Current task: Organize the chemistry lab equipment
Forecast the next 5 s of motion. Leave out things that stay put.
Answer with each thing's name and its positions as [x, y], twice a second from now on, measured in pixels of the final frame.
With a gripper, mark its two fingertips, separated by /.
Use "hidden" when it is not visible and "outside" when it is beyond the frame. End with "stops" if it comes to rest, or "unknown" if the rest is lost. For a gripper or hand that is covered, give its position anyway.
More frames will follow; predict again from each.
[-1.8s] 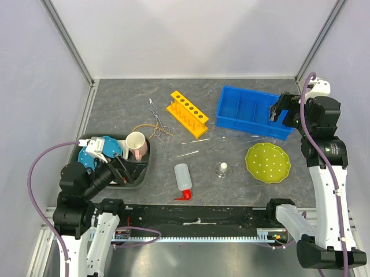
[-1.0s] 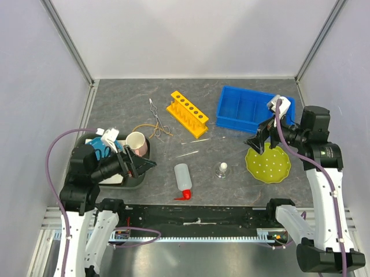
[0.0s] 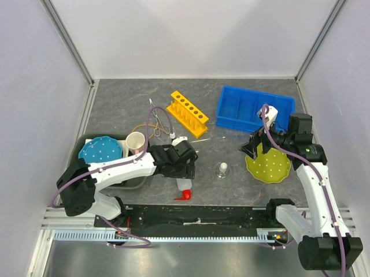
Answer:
wash bottle with red cap: [183, 180] [184, 180] [201, 163] [216, 147] [220, 141] [229, 135] [255, 120] [283, 109] [284, 117] [280, 117] [280, 116]
robot's left gripper: [174, 175]/[192, 176] [182, 175]/[186, 175] [193, 160]/[195, 160] [214, 142]/[216, 142] [219, 136]/[221, 136] [212, 132]/[224, 133] [181, 148]/[194, 153] [168, 162]/[181, 167] [166, 164]/[179, 169] [168, 165]/[181, 171] [169, 165]/[182, 172]
robot's right gripper: [239, 147]/[251, 134] [238, 149]/[250, 136] [228, 156]/[234, 143] [216, 148]/[221, 141] [214, 146]/[218, 142] [218, 143]/[221, 140] [250, 112]/[260, 110] [274, 114]/[286, 115] [279, 117]/[295, 119] [278, 109]/[297, 107] [244, 156]/[250, 137]

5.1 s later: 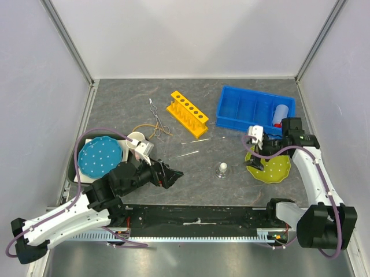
small glass flask with white stopper: [223, 170] [223, 170] [223, 170] [223, 170] [226, 163] [242, 128] [262, 113] [261, 117] [262, 118] [262, 115] [262, 115]
robot's left gripper: [169, 165]/[182, 172] [170, 165]/[184, 172] [170, 165]/[183, 171] [169, 165]/[182, 171] [166, 166]/[179, 172] [163, 166]/[176, 172] [162, 168]/[175, 173] [162, 168]/[175, 174] [162, 169]/[176, 174] [163, 167]/[178, 172] [165, 167]/[182, 173]
robot's right gripper: [243, 163]/[246, 143] [238, 179]/[233, 160] [227, 181]/[220, 162] [223, 182]/[217, 165] [219, 174]/[217, 157] [231, 133]/[239, 119] [259, 113]/[269, 101] [258, 120]/[267, 108] [258, 122]/[267, 110] [260, 105]/[272, 92] [246, 124]/[258, 111]

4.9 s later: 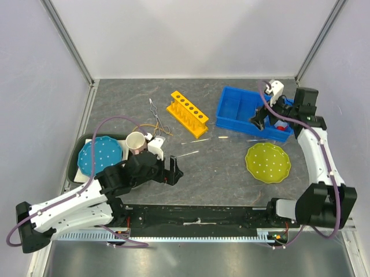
glass test tube: [187, 154] [187, 154] [187, 154] [187, 154] [187, 154] [185, 155] [187, 159] [199, 160] [212, 159] stops
robot's left gripper: [165, 167]/[182, 173] [174, 157]/[189, 168] [177, 150]/[184, 158] [178, 153]/[182, 158] [179, 153]/[182, 158] [181, 155]/[184, 159] [185, 158]/[186, 159] [197, 164]/[197, 165] [211, 162]/[212, 163] [215, 162]/[216, 163] [215, 160]/[216, 161]
robot's right gripper: [249, 119]/[262, 106] [238, 142]/[247, 132] [242, 140]/[252, 129] [242, 140]/[252, 129] [243, 140]/[253, 129] [243, 140]/[253, 129] [244, 139]/[254, 129] [239, 144]/[247, 133] [224, 149]/[229, 141] [218, 146]/[222, 144] [218, 146]/[220, 146]

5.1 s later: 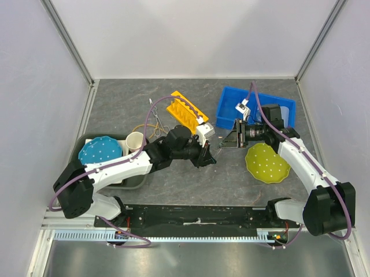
glass test tube: [214, 158] [212, 155] [207, 130] [179, 102] stops
robot's left gripper: [215, 160]/[216, 161] [213, 156]/[216, 160] [182, 138]/[196, 147] [146, 152]/[161, 157] [132, 154]/[150, 158] [132, 154]/[150, 157] [132, 154]/[150, 157] [133, 154]/[151, 158] [142, 157]/[160, 163] [169, 154]/[185, 165] [168, 143]/[178, 147]
robot's right gripper: [218, 146]/[220, 146] [217, 145]/[218, 144] [210, 119]/[211, 119] [178, 94]/[180, 92] [173, 95]/[174, 93] [175, 95]/[176, 93] [175, 98]/[176, 96] [174, 103]/[177, 98] [174, 104]/[183, 90] [211, 126]/[219, 109] [227, 149]/[235, 135]

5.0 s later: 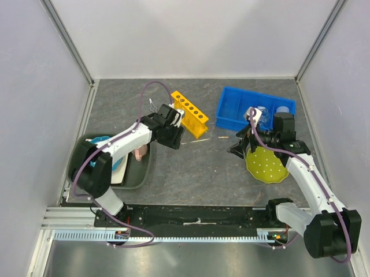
glass test tube: [166, 147] [166, 147] [166, 147] [179, 152] [196, 156] [197, 157] [195, 154] [191, 136] [184, 109] stops
robot's left gripper: [168, 143]/[178, 147] [166, 145]/[174, 148] [167, 148]/[169, 149] [177, 156]/[179, 157] [195, 160]/[197, 161] [196, 160]/[198, 161] [196, 159]/[197, 161] [173, 147]/[187, 154] [145, 149]/[163, 155] [142, 148]/[160, 155] [142, 148]/[160, 155]
robot's right gripper: [227, 149]/[235, 135] [228, 148]/[236, 133] [228, 148]/[235, 134] [227, 151]/[233, 136] [209, 152]/[211, 138] [198, 148]/[202, 142] [194, 149]/[196, 148] [188, 131]/[189, 130] [182, 102]/[184, 100] [178, 102]/[180, 100] [179, 103]/[181, 100]

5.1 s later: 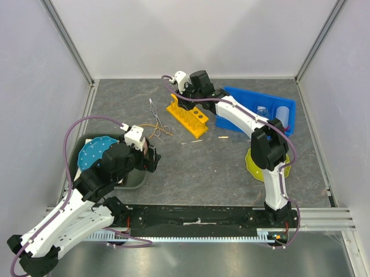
glass test tube: [195, 141] [195, 141] [195, 141] [195, 141] [195, 141] [195, 141] [194, 141] [194, 149] [203, 148] [217, 144] [219, 140]
robot's left gripper: [142, 148]/[160, 155] [142, 148]/[160, 155] [142, 149]/[160, 156] [156, 154]/[172, 162] [179, 142]/[189, 152] [186, 136]/[193, 142] [188, 140]/[192, 144] [187, 155]/[188, 156] [199, 155]/[200, 156] [218, 151]/[219, 151] [219, 148]/[220, 148]
robot's right gripper: [179, 104]/[181, 102] [181, 109]/[183, 106] [182, 116]/[187, 110] [190, 117]/[199, 99] [220, 143]/[228, 129] [228, 140]/[235, 127] [228, 141]/[235, 127] [229, 141]/[235, 128] [224, 142]/[229, 136] [216, 137]/[220, 138] [214, 141]/[215, 141]

